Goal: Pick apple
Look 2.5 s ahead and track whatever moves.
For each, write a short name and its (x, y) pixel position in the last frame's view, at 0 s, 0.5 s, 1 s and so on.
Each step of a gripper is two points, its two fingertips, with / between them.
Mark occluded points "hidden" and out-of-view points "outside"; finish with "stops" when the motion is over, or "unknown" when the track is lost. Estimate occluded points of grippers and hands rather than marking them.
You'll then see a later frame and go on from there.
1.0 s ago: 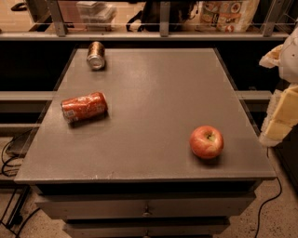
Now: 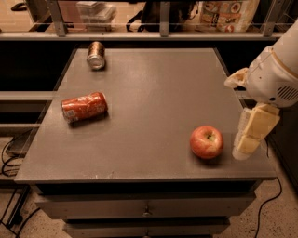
red apple: (206, 142) (206, 142) (206, 142) (209, 135) (219, 112) (229, 89)
robot gripper: (240, 157)/(226, 83) (219, 169)/(206, 99) (207, 170)/(198, 117) (203, 159)/(198, 122) (212, 135)/(208, 99) (220, 111)/(217, 76)

